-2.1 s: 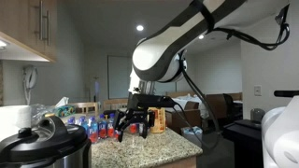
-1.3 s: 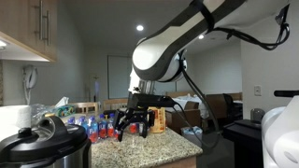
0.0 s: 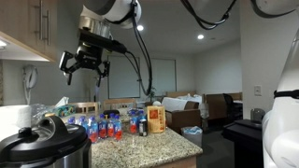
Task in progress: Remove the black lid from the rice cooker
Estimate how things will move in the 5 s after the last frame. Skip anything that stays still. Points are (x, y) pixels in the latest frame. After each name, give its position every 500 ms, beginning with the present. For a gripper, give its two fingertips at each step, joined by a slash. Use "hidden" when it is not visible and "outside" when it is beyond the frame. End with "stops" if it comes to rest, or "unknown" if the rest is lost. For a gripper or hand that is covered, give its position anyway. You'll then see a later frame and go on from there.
black rice cooker lid: (43, 142) (43, 142) (43, 142) (43, 142) (43, 142) (43, 142) (42, 141) (40, 136) (41, 129) (46, 127) (53, 128)
gripper: (97, 86)/(70, 84) (91, 95)/(64, 94) (74, 109)/(48, 106) (66, 120)/(43, 113) (52, 126)/(31, 113) (38, 131)/(21, 116) (36, 126)/(29, 120) (31, 119)/(29, 118) (25, 110)/(24, 109) (44, 107)/(43, 106) (49, 112)/(48, 111)

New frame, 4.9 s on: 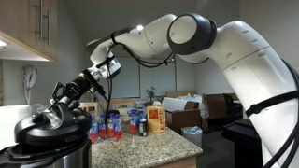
black rice cooker lid: (53, 127) (55, 131) (58, 126) (67, 120) (77, 117) (81, 120) (83, 120) (85, 119) (94, 114) (104, 112) (115, 116)
gripper: (49, 111)/(48, 110) (51, 117)/(50, 116) (55, 111)/(53, 110) (61, 107)/(60, 106) (74, 104)/(74, 103) (75, 108)/(74, 108) (75, 108)/(74, 107) (78, 109)/(78, 108) (89, 103)/(88, 102) (101, 102)/(100, 101) (111, 106)/(111, 106)

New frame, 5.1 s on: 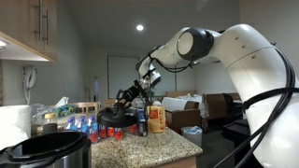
black rice cooker lid: (118, 117) (128, 121) (136, 124) (139, 127) (142, 131) (149, 136) (155, 141) stops
gripper: (114, 107)/(113, 107) (124, 111)/(124, 111) (133, 115)/(133, 114) (134, 115)/(134, 115) (136, 125)/(136, 125) (149, 128)/(148, 127) (150, 133)/(150, 132) (152, 132)/(149, 130) (158, 130)/(151, 124) (163, 125)/(153, 117) (172, 113)/(160, 109)

